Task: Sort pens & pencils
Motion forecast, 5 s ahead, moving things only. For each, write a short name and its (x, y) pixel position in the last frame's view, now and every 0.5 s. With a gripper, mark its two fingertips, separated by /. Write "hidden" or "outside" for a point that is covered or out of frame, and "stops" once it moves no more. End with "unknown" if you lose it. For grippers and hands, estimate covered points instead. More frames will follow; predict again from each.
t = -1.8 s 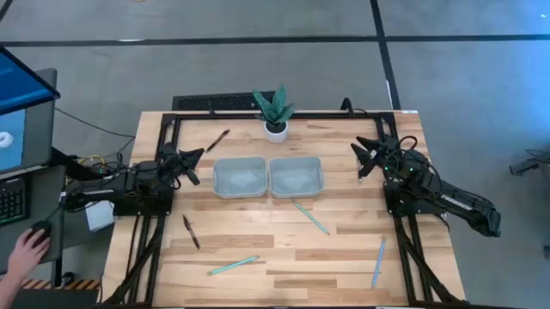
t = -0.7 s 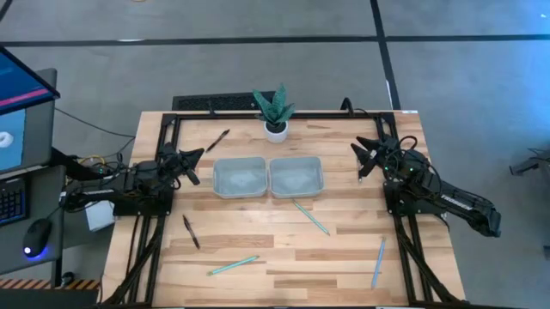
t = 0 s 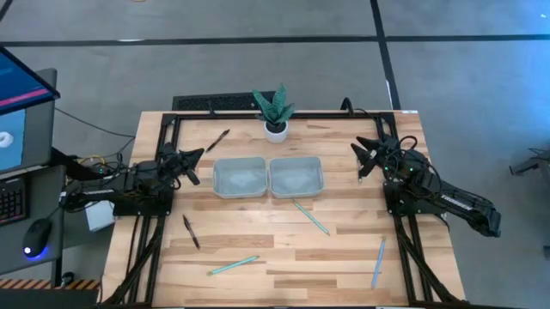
robot's right gripper: (351, 144)/(356, 138) (351, 144)/(356, 138) (351, 144)/(356, 138) (351, 144)/(356, 138) (351, 144)/(356, 138) (359, 134)/(366, 129) (382, 118)/(390, 111) (376, 106)/(387, 102) (381, 131)/(394, 133) (367, 138)/(381, 136) (362, 140)/(375, 136)

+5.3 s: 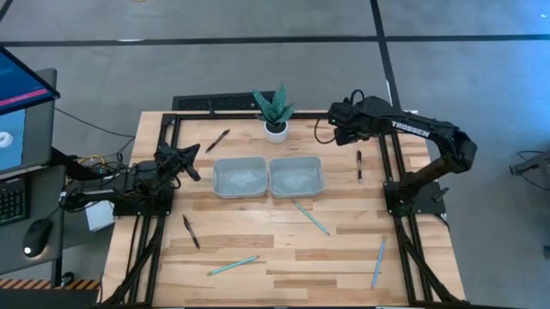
robot's right gripper: (356, 136)/(368, 133) (359, 147)/(371, 146) (357, 158)/(369, 158) (354, 160)/(366, 159) (352, 155)/(364, 155) (351, 158)/(362, 158) (349, 158)/(360, 158) (350, 155)/(361, 155) (349, 155)/(360, 156) (350, 159)/(361, 159) (348, 160)/(356, 161)

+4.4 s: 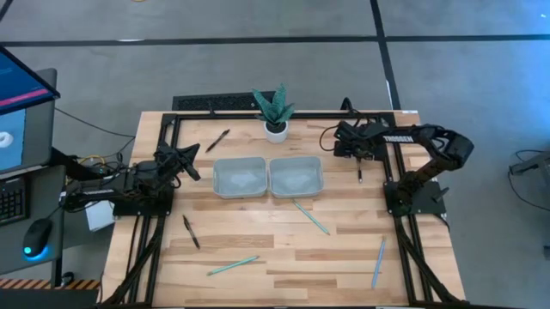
black pen with clear barrel: (359, 167) (357, 167) (355, 167) (349, 163) (337, 153) (323, 144) (304, 150) (295, 169) (295, 179) stops
robot's right gripper: (350, 158)/(361, 159) (348, 160)/(357, 161) (349, 160)/(354, 160) (349, 159)/(353, 159) (337, 147)/(341, 147) (316, 133)/(320, 133) (293, 142)/(296, 139) (284, 169)/(285, 165) (284, 177)/(286, 173) (281, 176)/(285, 170) (266, 153)/(270, 146)

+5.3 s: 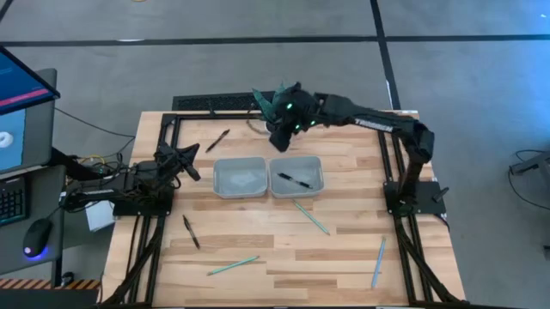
robot's left gripper: (200, 144)/(200, 144) (200, 144)/(200, 144) (200, 144)/(200, 144) (200, 145)/(200, 145) (201, 145)/(201, 145) (190, 140)/(190, 140) (192, 141)/(194, 146) (192, 140)/(194, 146) (194, 144)/(197, 149) (196, 148)/(198, 156) (198, 166)/(201, 173)
robot's right gripper: (272, 134)/(277, 127) (302, 125)/(307, 118) (319, 158)/(322, 150) (329, 181)/(333, 175) (327, 197)/(331, 190) (331, 179)/(335, 173) (348, 161)/(354, 155) (342, 178)/(346, 174) (336, 193)/(339, 189) (335, 193)/(338, 188) (334, 188)/(338, 184)

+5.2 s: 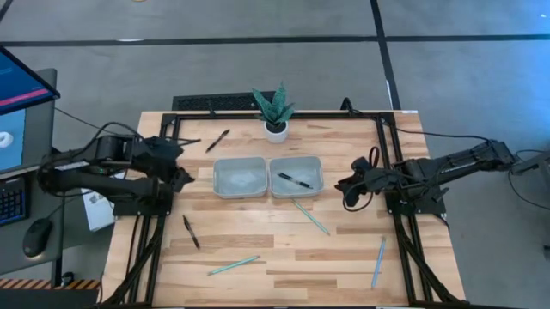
robot's left gripper: (187, 177)/(192, 181) (174, 190)/(183, 191) (178, 206)/(187, 207) (188, 229)/(197, 227) (184, 229)/(193, 227) (188, 231)/(197, 229) (187, 228)/(196, 226) (186, 220)/(195, 219) (188, 223)/(197, 223) stops
robot's right gripper: (334, 187)/(338, 182) (334, 180)/(338, 176) (335, 170)/(339, 166) (335, 166)/(339, 161) (332, 165)/(336, 159) stops

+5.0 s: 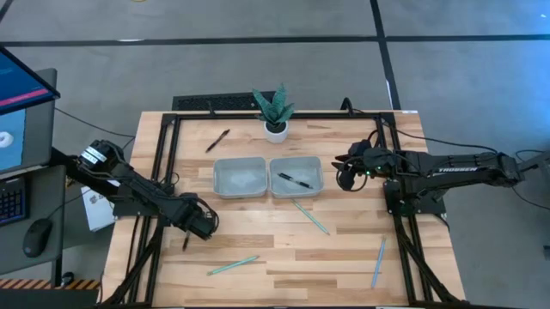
black pen: (188, 233) (188, 233) (189, 233) (190, 233) (192, 234) (198, 235) (198, 235) (198, 235) (216, 228) (237, 216) (257, 189)
robot's left gripper: (190, 221)/(199, 222) (190, 223)/(199, 223) (191, 224)/(199, 223) (194, 225)/(203, 225) (197, 225)/(201, 225) (198, 224)/(201, 224) (199, 225)/(202, 224) (200, 224)/(202, 224) (214, 220)/(216, 220) (240, 205)/(241, 205) (256, 175)/(257, 176)

